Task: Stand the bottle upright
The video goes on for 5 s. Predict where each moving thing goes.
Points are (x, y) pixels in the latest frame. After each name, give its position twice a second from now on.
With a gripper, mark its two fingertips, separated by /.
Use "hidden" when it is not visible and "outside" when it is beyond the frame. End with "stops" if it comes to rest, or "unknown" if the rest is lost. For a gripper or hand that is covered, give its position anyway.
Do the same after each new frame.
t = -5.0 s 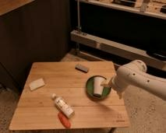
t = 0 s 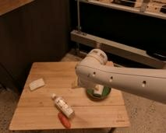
robot's right gripper: (95, 89)/(73, 88) (92, 89)/(70, 88) (88, 88)/(67, 88) (86, 87)/(64, 90) (80, 88)/(59, 91) (76, 89)/(56, 93) (71, 89)/(51, 95) (67, 90)/(49, 96) (66, 91)/(48, 98) (65, 92)/(47, 99) (65, 93)/(47, 100)

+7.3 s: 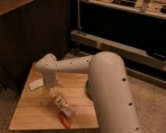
white plastic bottle with label: (63, 106) (63, 106) (63, 106) (63, 106) (63, 106) (63, 106) (63, 105) (63, 105) (63, 104) (63, 103) (63, 102)
robot's right gripper: (60, 88)/(44, 98) (58, 88)/(44, 98) (59, 89)/(44, 100) (59, 90)/(45, 101) (61, 92)/(46, 102) (62, 93)/(48, 103) (62, 94)/(48, 105) (60, 97)/(52, 103) (57, 99)/(55, 100) (57, 97)/(55, 98) (58, 93)/(52, 98)

